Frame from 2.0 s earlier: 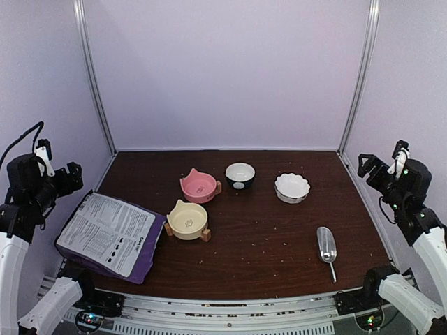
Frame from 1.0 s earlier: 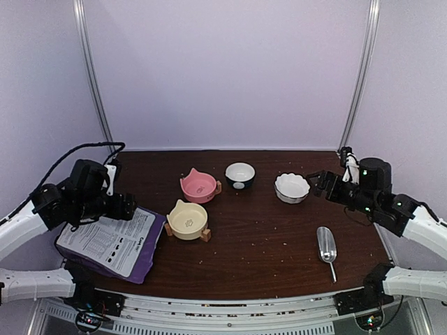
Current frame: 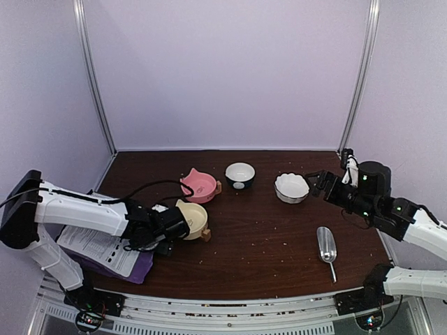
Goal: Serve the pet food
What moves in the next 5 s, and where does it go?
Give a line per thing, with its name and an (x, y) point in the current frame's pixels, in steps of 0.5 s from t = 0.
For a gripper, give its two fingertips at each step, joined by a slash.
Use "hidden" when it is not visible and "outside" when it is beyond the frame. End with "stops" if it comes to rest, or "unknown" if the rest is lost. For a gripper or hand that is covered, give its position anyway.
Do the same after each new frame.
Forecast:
purple pet food bag: (110, 237) (110, 235) (94, 226) (121, 222) (149, 218) (188, 220) (198, 218) (191, 217) stops
cream cat-ear bowl on wooden stand: (188, 221) (188, 221) (188, 221) (188, 221) (189, 221) (225, 220) (237, 216) stops
robot's left gripper: (144, 235)/(166, 242) (151, 239)/(153, 240) (131, 213)/(131, 213) (149, 196)/(149, 196) (183, 191)/(183, 191) (228, 179)/(228, 179) (215, 167)/(215, 167) (189, 158)/(201, 155) (179, 167)/(190, 166) (187, 176)/(191, 175) (198, 177)/(198, 177)
robot's right gripper: (306, 177)/(326, 186) (302, 180)/(323, 189) (303, 166)/(325, 176) (304, 165)/(327, 175) (308, 161)/(330, 171) (306, 157)/(329, 168) (279, 158)/(301, 167) (219, 175)/(246, 181) (212, 165)/(236, 174) (212, 166)/(235, 175) (206, 164)/(233, 170)

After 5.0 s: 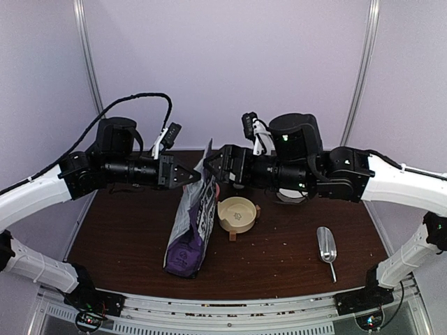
robot's left gripper: (199, 177)/(199, 177) (200, 176)/(200, 176) (202, 177)/(202, 177) (195, 174)/(197, 174) (194, 169)/(206, 166) (205, 172)/(205, 172) (195, 169)/(195, 169) (170, 174)/(171, 174) (161, 141)/(176, 141) (121, 148)/(145, 146) (103, 165)/(127, 168)
robot's right gripper: (205, 163)/(231, 169) (204, 175)/(224, 177) (208, 179)/(214, 180) (211, 180)/(211, 180) (211, 181)/(211, 181) (211, 182)/(211, 182) (216, 183)/(216, 183) (234, 182)/(234, 182) (253, 165)/(278, 170) (317, 198)/(341, 208) (324, 241)/(340, 248)

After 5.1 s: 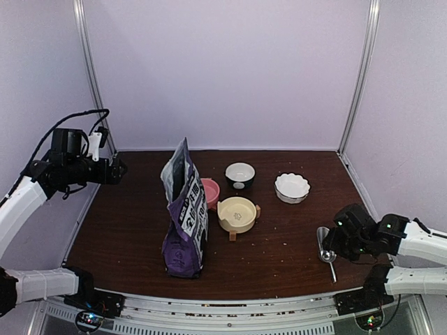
metal scoop: (328, 249) (320, 249) (317, 248) (309, 240) (287, 222) (264, 216) (256, 218) (244, 212) (242, 199) (244, 191) (243, 192)
robot's left gripper: (103, 166)/(126, 169) (96, 167)/(121, 172) (95, 166)/(120, 172) (95, 166)/(120, 171) (98, 164)/(122, 169) (130, 173)/(150, 177) (176, 183)/(195, 185) (197, 175)/(213, 179) (201, 170)/(220, 177) (210, 173)/(220, 176) (213, 175)/(222, 178)
robot's right gripper: (324, 242)/(339, 249) (321, 252)/(333, 258) (321, 255)/(325, 257) (319, 255)/(320, 255) (295, 226)/(296, 227) (270, 222)/(271, 222) (270, 223)/(271, 223) (252, 214)/(253, 213) (254, 191)/(255, 190) stops

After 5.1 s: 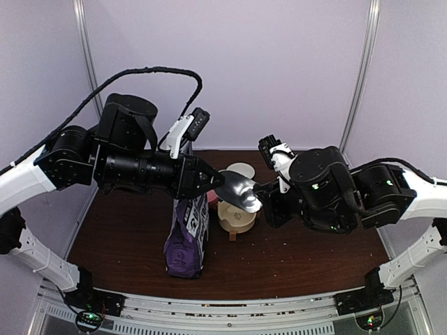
metal scoop: (243, 193) (244, 195) (239, 191) (231, 176) (237, 174) (239, 176) (241, 178) (240, 178) (246, 175) (254, 173) (260, 174)
robot's left gripper: (214, 177)/(222, 180) (221, 183)/(223, 184) (219, 190)/(220, 190) (198, 167)/(199, 167) (203, 165)/(204, 165) (205, 165)/(205, 165) (210, 170)/(210, 170) (206, 169)/(206, 169) (203, 169)/(206, 170) (160, 149)/(181, 149) (163, 164)/(189, 162)
robot's right gripper: (255, 191)/(256, 190) (258, 192)/(259, 191) (252, 193)/(281, 182) (278, 176)/(294, 181) (262, 176)/(267, 183) (261, 177)/(262, 183) (261, 179)/(262, 182) (263, 179)/(263, 180) (263, 179)/(264, 179) (277, 173)/(278, 173) (276, 178)/(278, 178)

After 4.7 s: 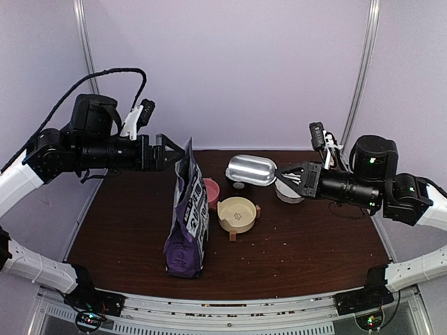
purple pet food bag: (188, 214) (187, 214) (165, 207) (143, 200) (122, 205) (149, 236) (156, 237) (156, 235) (157, 228) (175, 240) (179, 238)
metal scoop: (258, 172) (261, 176) (265, 178) (269, 180) (269, 182) (254, 201) (226, 228) (209, 230) (199, 224) hidden hidden
robot's left gripper: (160, 156)/(184, 154) (164, 172)/(189, 170) (179, 172)/(181, 172) (135, 164)/(135, 164) (125, 179)/(126, 179) (183, 235)/(183, 235) (195, 230)/(195, 230) (194, 226)/(195, 227) (170, 198)/(170, 198) (199, 200)/(208, 205) (132, 193)/(156, 193)
robot's right gripper: (276, 173)/(278, 173) (277, 176)/(279, 177) (278, 178)/(280, 178) (281, 179)/(283, 179) (284, 181)/(286, 181) (270, 198)/(272, 198) (239, 226)/(241, 225) (220, 228)/(222, 227) (209, 221)/(212, 220) (210, 222)/(213, 221) (214, 227)/(217, 226)

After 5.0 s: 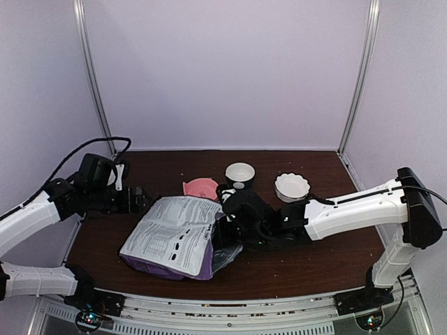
purple pet food bag: (179, 238) (179, 238) (178, 237) (168, 235) (163, 235) (160, 236) (158, 236) (157, 237) (157, 237) (153, 233) (152, 230)
metal scoop: hidden hidden hidden hidden hidden hidden hidden hidden hidden (173, 230) (187, 218)
robot's left gripper: (129, 203)/(152, 201) (136, 221)/(148, 218) (144, 221)/(145, 221) (141, 221)/(141, 220) (136, 221)/(136, 221) (128, 218)/(142, 216) (131, 188)/(147, 189) (163, 200)/(181, 208) (166, 208)/(179, 215) (164, 205)/(164, 205) (157, 200)/(157, 200)
robot's right gripper: (214, 227)/(217, 226) (213, 225)/(216, 225) (213, 225)/(215, 225) (199, 223)/(202, 222) (180, 242)/(182, 241) (178, 242)/(180, 242) (173, 233)/(175, 233) (174, 232)/(176, 232) (175, 231)/(177, 231) (187, 222)/(189, 223) (204, 214)/(205, 215)

